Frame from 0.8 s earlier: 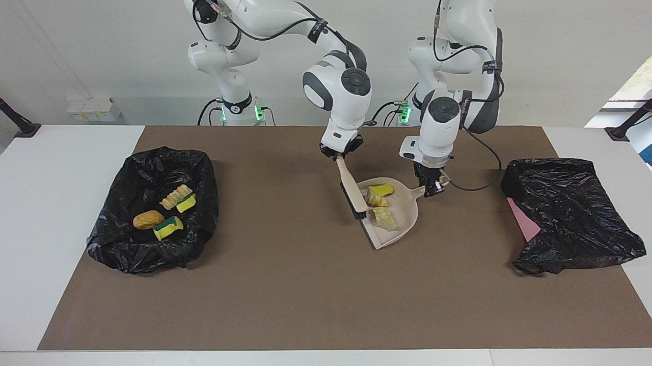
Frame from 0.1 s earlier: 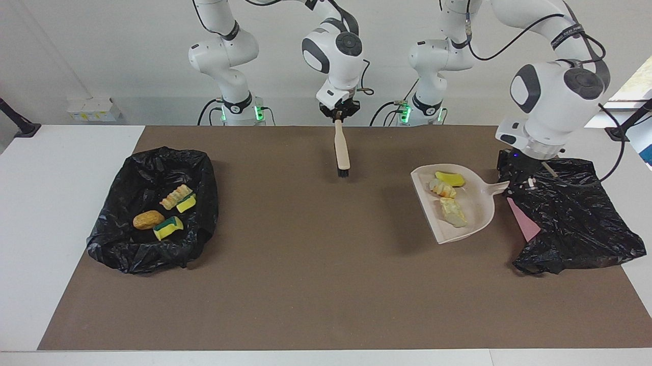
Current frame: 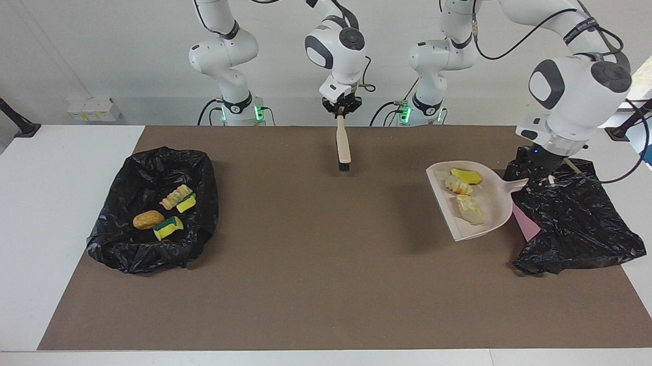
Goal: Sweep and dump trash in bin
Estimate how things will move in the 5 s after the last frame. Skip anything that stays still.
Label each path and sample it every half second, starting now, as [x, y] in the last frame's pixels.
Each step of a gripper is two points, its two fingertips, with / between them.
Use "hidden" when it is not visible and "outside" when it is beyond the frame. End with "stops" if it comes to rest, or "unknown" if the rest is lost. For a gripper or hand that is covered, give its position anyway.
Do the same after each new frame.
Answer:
pale pink dustpan: [472, 198] [529, 191] [577, 186] [592, 189] [601, 191] [625, 173] [578, 183] [539, 192] [502, 198] [431, 202] [391, 207]
yellow sponge: [466, 176] [520, 168] [564, 163] [575, 168] [570, 179] [577, 191] hidden hidden [577, 191] stops
golden ridged pastry: [458, 185] [514, 178] [558, 174] [568, 181] [550, 196] [548, 213] hidden hidden hidden [548, 213] [548, 213]
pale yellow food piece: [470, 208] [531, 200] [580, 195] [589, 200] [572, 207] [550, 193] hidden hidden hidden [550, 193] [550, 193]
robot's left gripper: [522, 184]/[528, 192] [585, 168]/[593, 176] [636, 162]/[645, 169] [648, 167]/outside outside outside [621, 152]/[630, 159] [563, 157]/[573, 163] [491, 159]/[502, 163] [431, 154]/[442, 156] [389, 166]/[399, 168]
robot's right gripper: [336, 118]/[343, 118] [337, 119]/[343, 119] [337, 119]/[343, 118] [331, 119]/[349, 118] [324, 130]/[349, 131] [297, 132]/[325, 132] [268, 130]/[299, 131] [219, 124]/[254, 128] [188, 122]/[224, 126] [185, 122]/[220, 127] [179, 123]/[215, 127]

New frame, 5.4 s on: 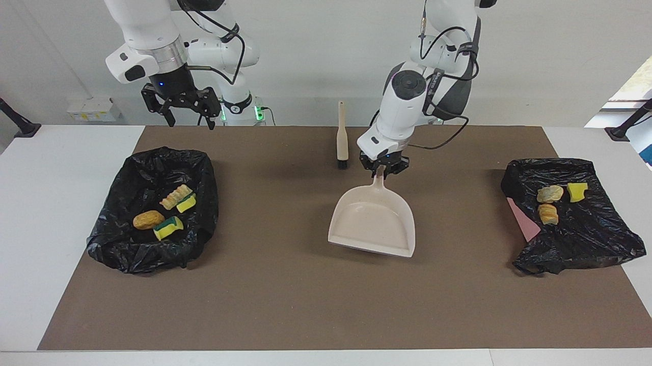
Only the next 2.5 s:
pale pink dustpan: [373, 219] [349, 226] stops
robot's left gripper: [359, 185]/[368, 187] [345, 187]/[356, 188] [360, 186]/[388, 187] [404, 185]/[435, 184] [455, 179]/[487, 180] [497, 169]/[529, 171]

